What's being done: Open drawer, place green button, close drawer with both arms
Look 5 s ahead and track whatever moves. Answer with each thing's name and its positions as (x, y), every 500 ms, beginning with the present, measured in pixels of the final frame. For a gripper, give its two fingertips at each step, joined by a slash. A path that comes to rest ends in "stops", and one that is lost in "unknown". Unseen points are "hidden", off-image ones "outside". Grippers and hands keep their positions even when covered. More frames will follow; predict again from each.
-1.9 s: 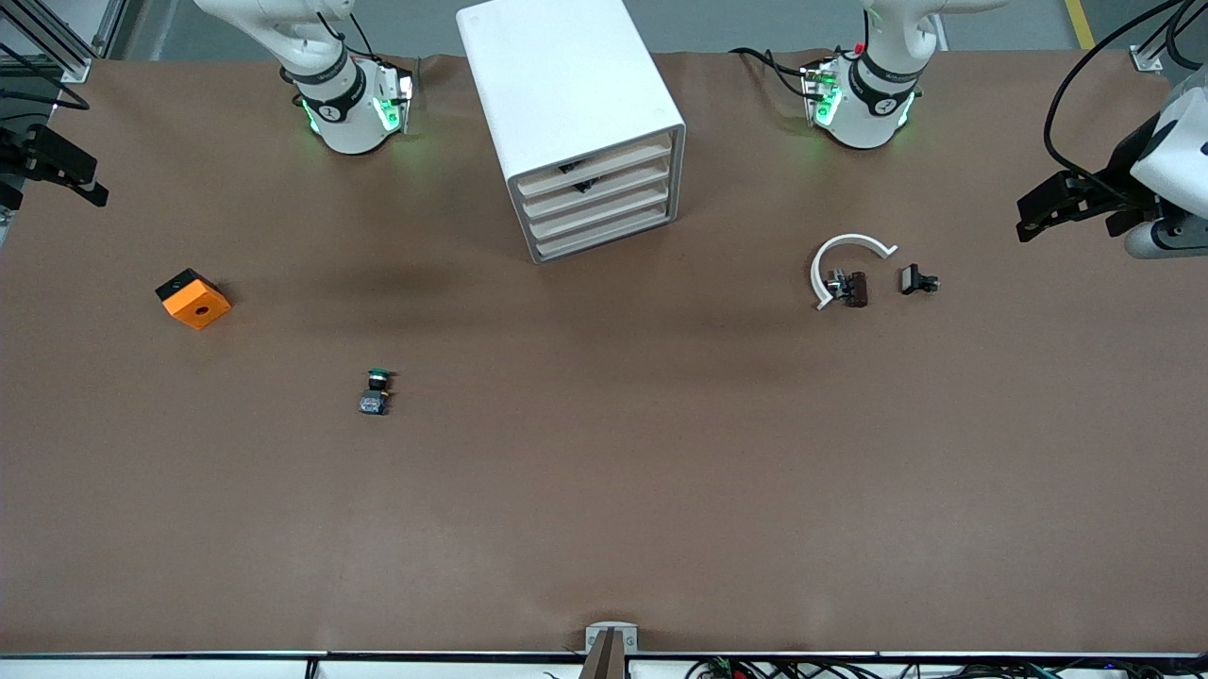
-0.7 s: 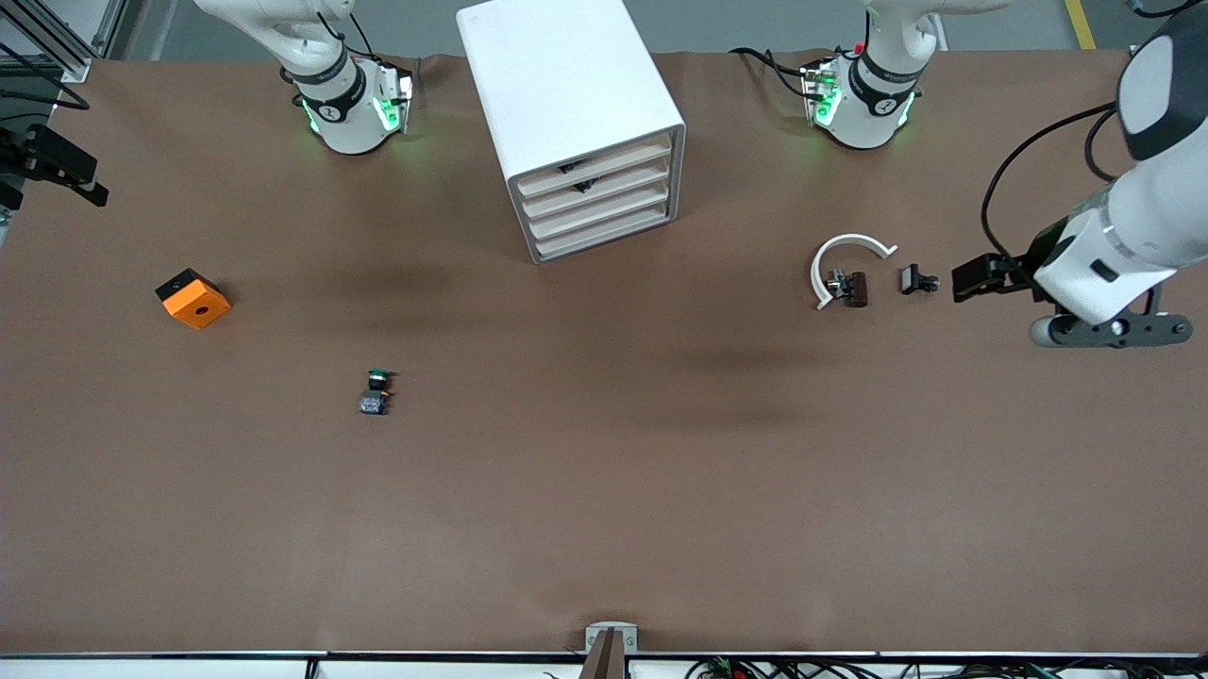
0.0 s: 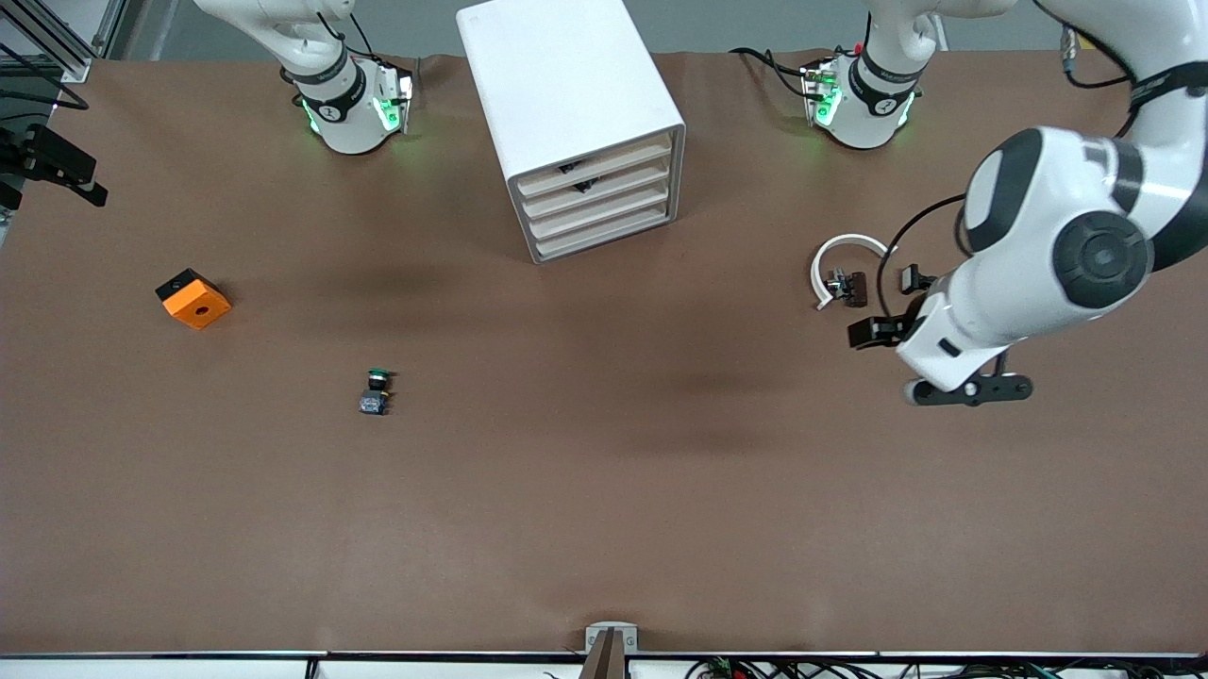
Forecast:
white drawer: (591, 185) (591, 185) (591, 185) (591, 185) (591, 185) (591, 185) (591, 185) (591, 185) (591, 185) (592, 188) (601, 208)
robot's left gripper: (859, 342)/(924, 337) (788, 360)/(845, 346) (734, 358)/(780, 329) (704, 352)/(726, 304) (664, 337)/(672, 289) (618, 303)/(621, 259) (605, 272)/(605, 234) (601, 238)/(600, 211) (593, 220)/(592, 200) (594, 212)/(594, 206) (606, 236)/(605, 231)
robot's right gripper: (22, 203)/(102, 200) (24, 200)/(104, 198) (35, 210)/(112, 207) (95, 275)/(165, 269) (110, 289)/(177, 288) (215, 331)/(276, 336) (304, 390)/(354, 398) (342, 406)/(388, 415) stops

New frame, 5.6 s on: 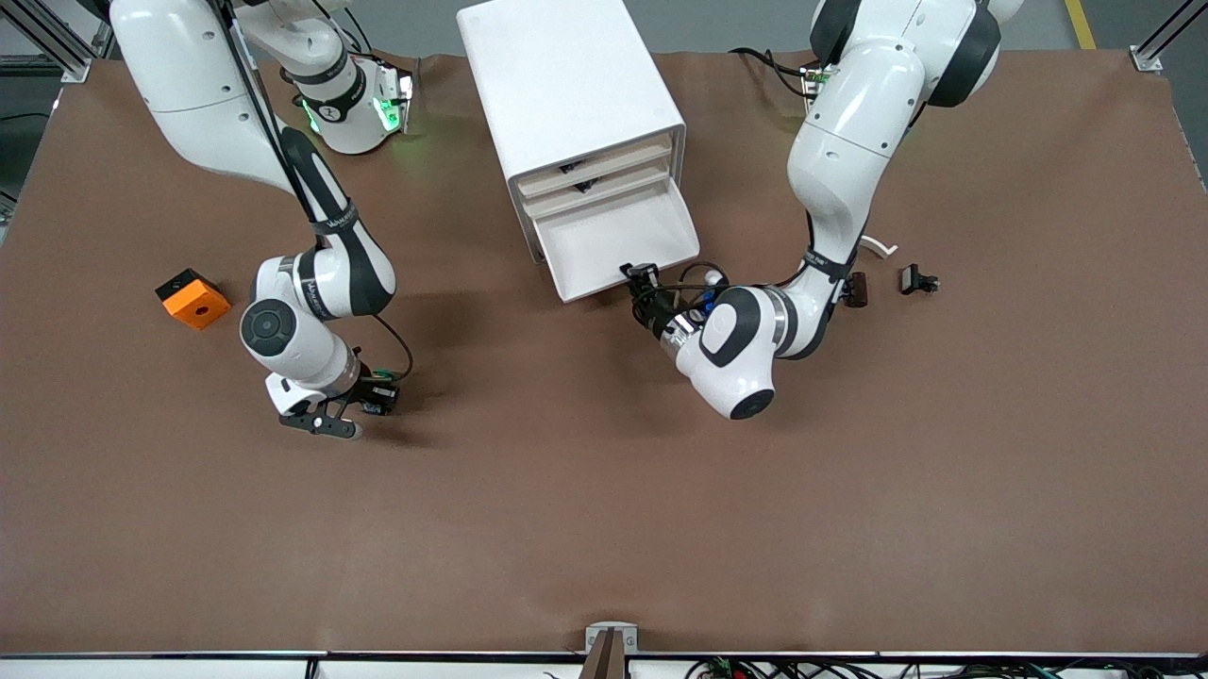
green push button: (379, 392) (387, 380) (442, 337) (525, 292) (564, 273) (603, 254) (614, 253) (620, 256) stops
robot's left gripper: (622, 272)/(621, 266) (630, 318)/(630, 286) (656, 361)/(657, 313) (679, 376)/(681, 323) (709, 402)/(714, 345) (747, 416)/(761, 359) (755, 410)/(773, 352) (725, 411)/(753, 359) (706, 433)/(741, 388) (671, 433)/(709, 395) (666, 432)/(711, 406)
robot's right gripper: (366, 401)/(386, 405) (358, 394)/(379, 400) (430, 339)/(450, 350) (513, 288)/(534, 299) (555, 263)/(576, 271) (585, 261)/(606, 269) (596, 261)/(616, 268) (600, 266)/(619, 273) (599, 269)/(625, 278) (589, 265)/(634, 281) (593, 263)/(638, 280)

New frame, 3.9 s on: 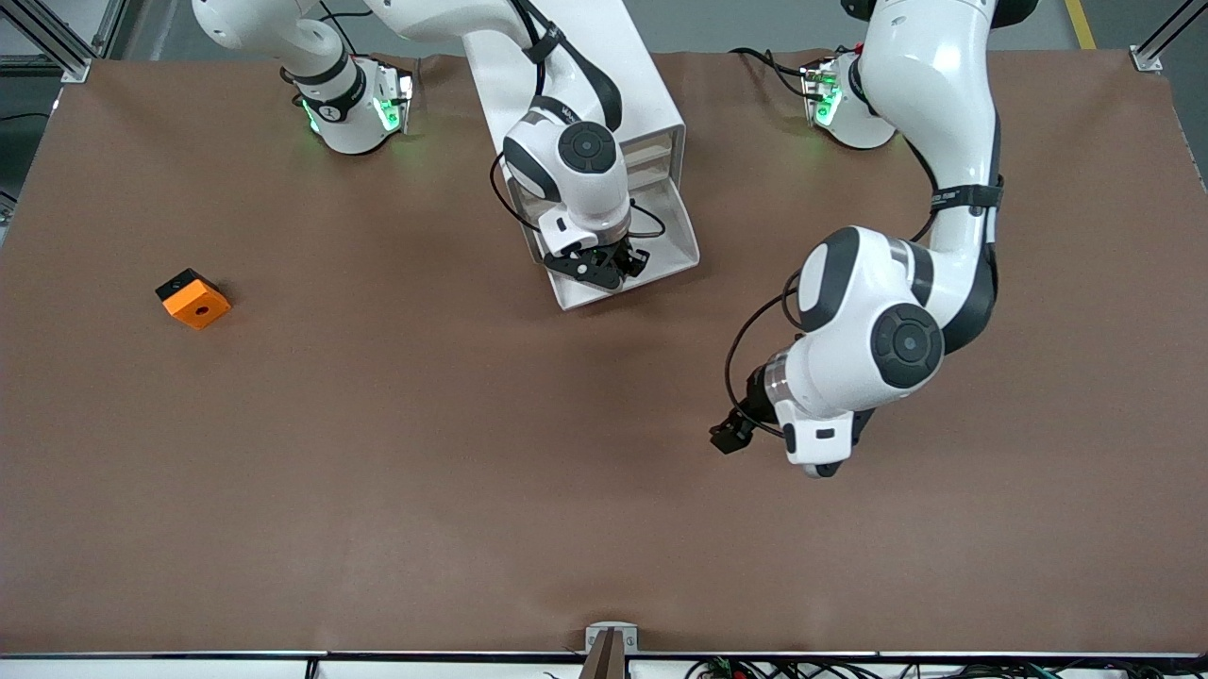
white drawer: (613, 240) (614, 241) (615, 243) (615, 243) (615, 243) (615, 243) (615, 243) (615, 243) (609, 232) (599, 203) (593, 190)
robot's left gripper: (716, 433)/(749, 386) (675, 431)/(713, 393) (664, 432)/(708, 404) (687, 428)/(738, 405) (645, 397)/(696, 380) (625, 360)/(671, 344) (615, 309)/(661, 289) (616, 314)/(664, 301) (596, 300)/(644, 290) (568, 263)/(615, 256) (557, 241)/(603, 232)
robot's right gripper: (600, 269)/(622, 277) (589, 265)/(633, 281) (592, 264)/(637, 280) (587, 262)/(636, 280) (489, 310)/(546, 325) (321, 344)/(384, 350) (182, 344)/(248, 342) (113, 330)/(185, 329) (74, 322)/(150, 324) (47, 293)/(125, 296) (37, 272)/(114, 275)

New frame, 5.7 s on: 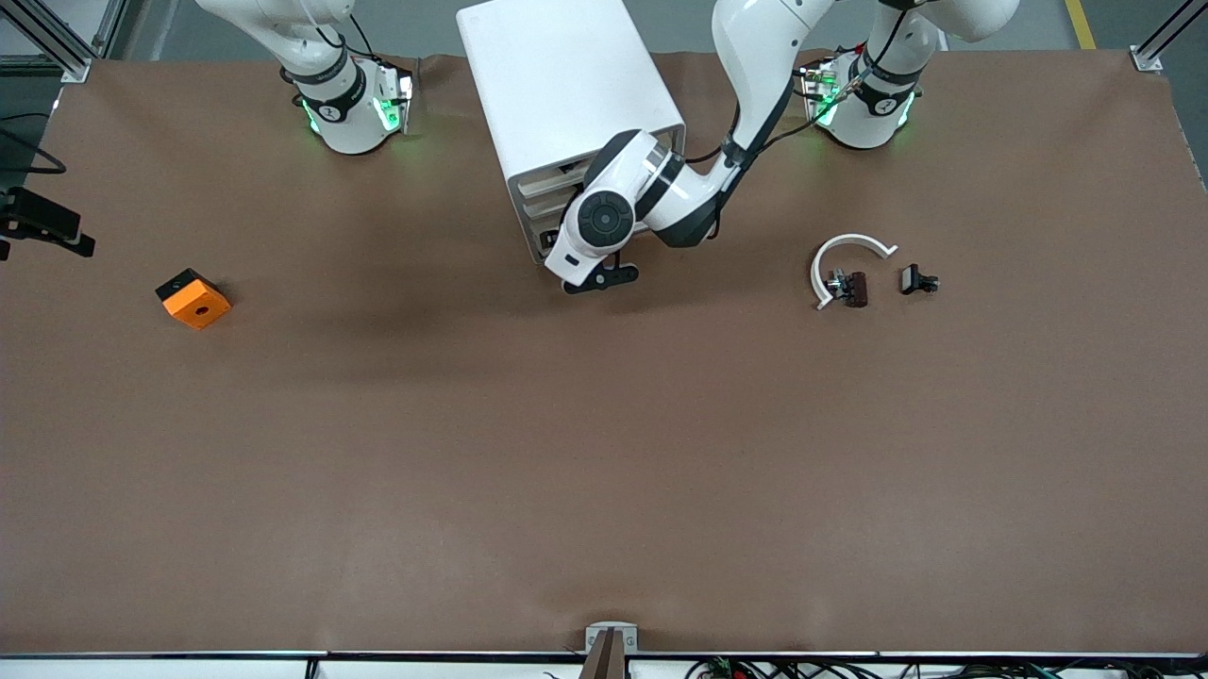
robot's left gripper: (555, 238)/(601, 228) (626, 354)/(674, 335) (791, 432)/(842, 402) (940, 390)/(1000, 362) (1025, 284)/(1102, 275) (1006, 243)/(1086, 242) (986, 226)/(1068, 227) (1001, 220)/(1084, 220) (1029, 216)/(1114, 214) (1024, 204)/(1109, 203) (1026, 197)/(1111, 197)
robot's right gripper: (10, 253)/(90, 250) (38, 223)/(116, 223) (39, 225)/(116, 225) (43, 221)/(118, 220) (41, 217)/(117, 217) (39, 217)/(116, 217) (38, 216)/(115, 216) (33, 215)/(111, 214) (15, 211)/(95, 211) (13, 204)/(93, 204) (16, 196)/(95, 196)

